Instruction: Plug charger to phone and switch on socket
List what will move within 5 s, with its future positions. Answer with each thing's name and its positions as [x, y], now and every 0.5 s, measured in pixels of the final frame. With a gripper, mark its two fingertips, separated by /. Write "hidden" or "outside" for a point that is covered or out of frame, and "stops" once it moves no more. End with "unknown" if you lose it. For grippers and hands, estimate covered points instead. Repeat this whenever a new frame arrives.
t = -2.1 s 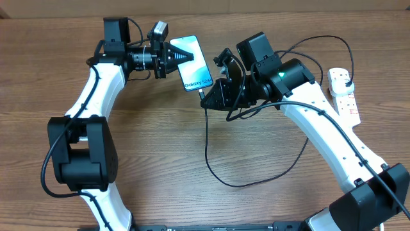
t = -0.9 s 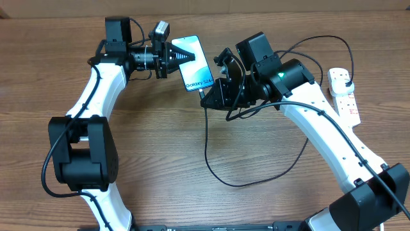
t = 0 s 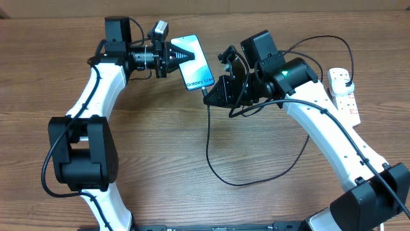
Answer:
blue-screen smartphone: [193, 62] [193, 62] [193, 63] [193, 63] [193, 63] [192, 62] [186, 76] [180, 90] [167, 103] [147, 112] [149, 112]
black charger cable: [280, 110] [280, 110] [280, 110] [280, 110] [279, 110] [279, 110] [276, 112] [274, 114] [270, 116] [265, 117] [266, 117]
robot's left gripper: [194, 57]/[194, 56] [194, 57]/[194, 56] [194, 57]/[194, 57] [194, 57]/[194, 57] [194, 57]/[194, 57] [194, 57]/[194, 57] [194, 56]/[194, 56] [193, 62]/[193, 62] [167, 98]/[168, 98] [148, 108]/[148, 108] [148, 109]/[151, 107]
robot's right gripper: [208, 102]/[208, 102] [208, 102]/[208, 102] [207, 103]/[207, 103] [206, 104]/[206, 104] [205, 104]/[205, 104] [204, 101]/[204, 101] [204, 100]/[204, 100] [209, 103]/[224, 103] [217, 104]/[234, 104] stops

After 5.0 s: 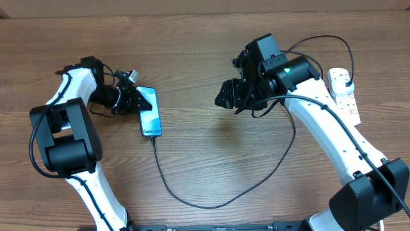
blue-screen smartphone: [149, 112] [151, 112] [154, 114] stops
robot's left gripper: [148, 109]/[151, 107] [145, 110]/[152, 107] [144, 111]/[152, 107] [142, 113]/[154, 105] [123, 70]/[143, 61] [112, 62]/[137, 53] [95, 67]/[124, 58] stops
robot's right gripper: [219, 105]/[236, 104] [220, 107]/[237, 107] [220, 109]/[237, 108] [220, 109]/[237, 108] [234, 102]/[250, 102] [290, 98]/[308, 104] [297, 99]/[317, 105] [298, 97]/[317, 104] [319, 91]/[336, 100] [384, 84]/[384, 84] [389, 79]/[389, 79]

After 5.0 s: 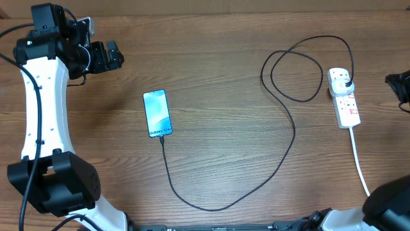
robot's right gripper: [389, 79]/[389, 79] [389, 81]/[389, 81] [383, 87]/[383, 87] [374, 92]/[374, 92] [362, 89]/[362, 89] [354, 94]/[354, 94] [352, 94]/[352, 94] [351, 95]/[351, 95] [351, 95]/[351, 95] [345, 97]/[345, 97] [339, 99]/[339, 99]

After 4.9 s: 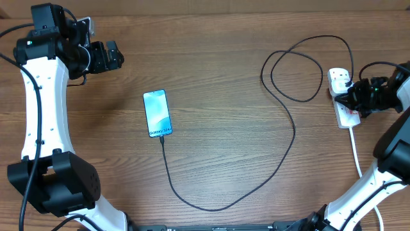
robot's right gripper: [336, 98]/[336, 98] [365, 99]/[365, 99] [387, 79]/[387, 79] [344, 67]/[344, 67] [341, 96]/[351, 96] [327, 105]/[366, 108] [325, 100]/[362, 105] [321, 94]/[354, 101] [320, 93]/[352, 101] [320, 94]/[352, 101] [304, 95]/[345, 84]

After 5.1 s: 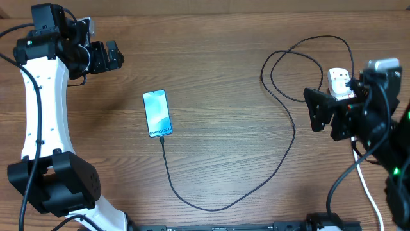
robot's left gripper: [93, 67]/[123, 59] [93, 67]/[123, 59] [93, 67]/[123, 59] [93, 67]/[123, 59] [93, 67]/[123, 59] [93, 67]/[123, 59] [93, 67]/[123, 59] [73, 52]/[112, 48] [94, 94]/[133, 96] [106, 122]/[143, 126] [110, 134]/[145, 136]
robot's right gripper: [307, 96]/[350, 84] [308, 101]/[354, 91] [300, 120]/[339, 114] [294, 128]/[331, 123] [292, 132]/[327, 127] stops

